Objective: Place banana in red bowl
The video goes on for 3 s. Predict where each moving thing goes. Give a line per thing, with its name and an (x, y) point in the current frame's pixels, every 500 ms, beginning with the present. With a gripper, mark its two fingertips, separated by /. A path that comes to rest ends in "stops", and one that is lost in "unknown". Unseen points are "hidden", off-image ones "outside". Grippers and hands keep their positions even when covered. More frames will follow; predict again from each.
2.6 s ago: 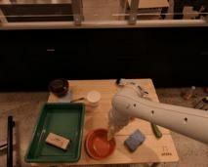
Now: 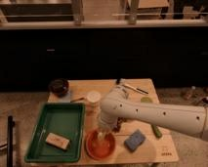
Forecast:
yellow banana: (102, 133) (101, 134) (100, 135) (99, 139) (98, 140) (99, 140) (98, 139)
robot gripper: (98, 134)/(105, 135) (98, 134)/(105, 135) (97, 135)/(104, 136) (96, 136)/(102, 137) (95, 138)/(102, 139) (93, 138)/(105, 139) (85, 135)/(115, 138)

